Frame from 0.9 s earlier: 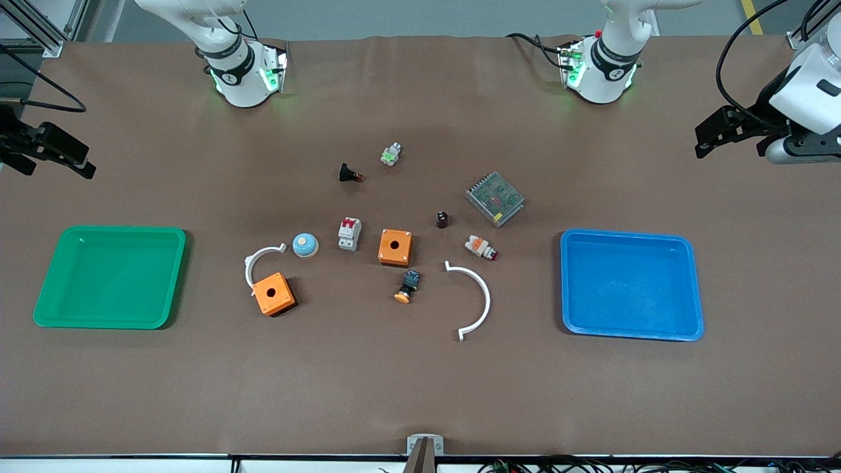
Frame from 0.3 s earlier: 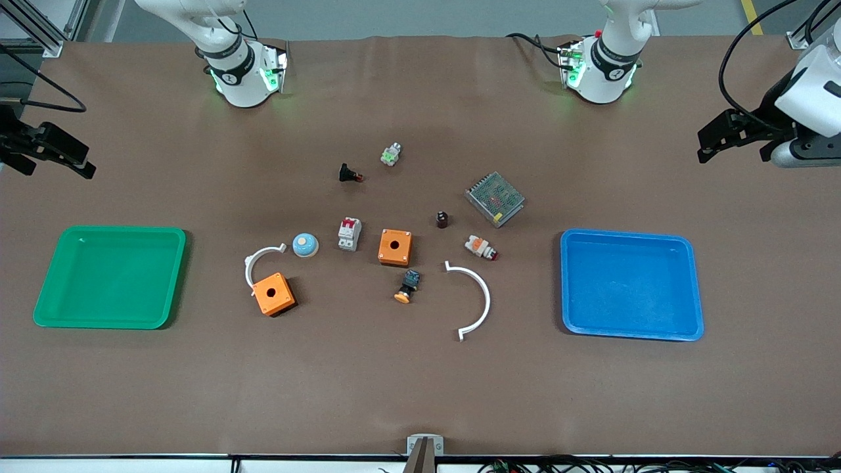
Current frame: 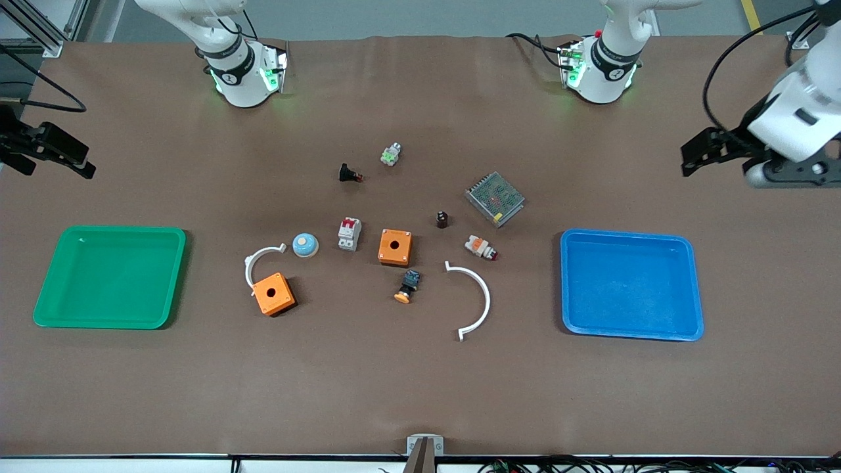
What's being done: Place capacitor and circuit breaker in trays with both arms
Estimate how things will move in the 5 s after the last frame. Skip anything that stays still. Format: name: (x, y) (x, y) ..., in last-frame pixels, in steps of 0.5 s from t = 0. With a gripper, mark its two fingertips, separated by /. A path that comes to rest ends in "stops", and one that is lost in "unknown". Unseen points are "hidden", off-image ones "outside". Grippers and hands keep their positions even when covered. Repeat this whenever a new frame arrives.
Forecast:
small black cylindrical capacitor: (443, 219) (443, 219) hidden hidden hidden hidden hidden hidden hidden (610, 273) (619, 277)
robot's left gripper: (686, 172)/(741, 172) (587, 209)/(636, 208) (486, 216)/(527, 208) (434, 226)/(467, 213) (426, 217)/(454, 205) (432, 220)/(452, 211) (437, 221)/(448, 216) (463, 244)/(475, 238) (531, 266)/(545, 261) (604, 277)/(618, 273) (626, 280)/(640, 276)
robot's right gripper: (36, 171)/(91, 174) (40, 172)/(95, 175) (109, 195)/(161, 195) (213, 198)/(262, 194) (274, 203)/(316, 203) (304, 207)/(342, 208) (321, 209)/(356, 211) (330, 219)/(363, 221) (330, 223)/(363, 226) (338, 230)/(361, 232) (338, 233)/(352, 235)

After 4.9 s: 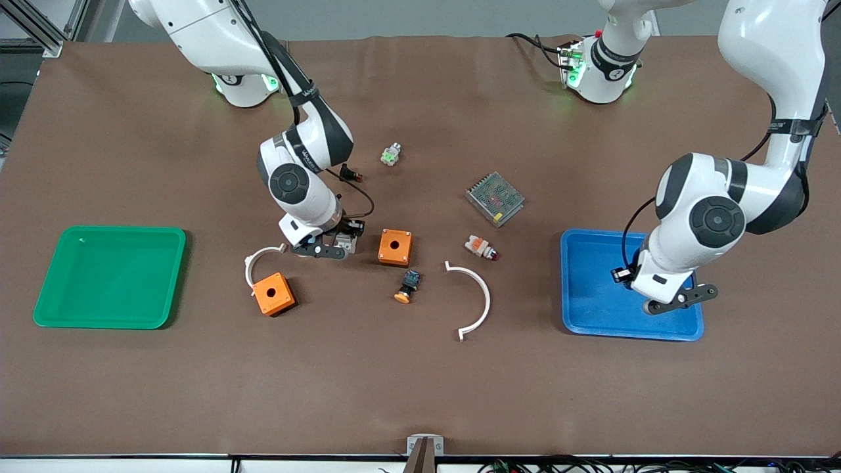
small black cylindrical capacitor: (618, 276) (634, 284) (633, 289) (632, 294) (638, 291) stops
white circuit breaker with red switches: (346, 238) (311, 221) (216, 230) (119, 239) (117, 265) (104, 274) (106, 278) stops
robot's left gripper: (624, 280)/(638, 276) (637, 285)/(650, 281) (637, 290)/(648, 286) (630, 295)/(653, 287) (646, 304)/(684, 292) (671, 277)/(717, 265) (694, 230)/(747, 223) (723, 182)/(781, 179) (724, 164)/(781, 160) (720, 161)/(777, 159) (706, 159)/(762, 158)
robot's right gripper: (339, 233)/(353, 235) (300, 223)/(315, 226) (189, 218)/(206, 220) (100, 236)/(117, 236) (103, 264)/(119, 264) (87, 272)/(102, 272) (94, 276)/(108, 277) (87, 276)/(116, 277) (70, 236)/(112, 241) (108, 183)/(153, 189) (103, 174)/(148, 179)

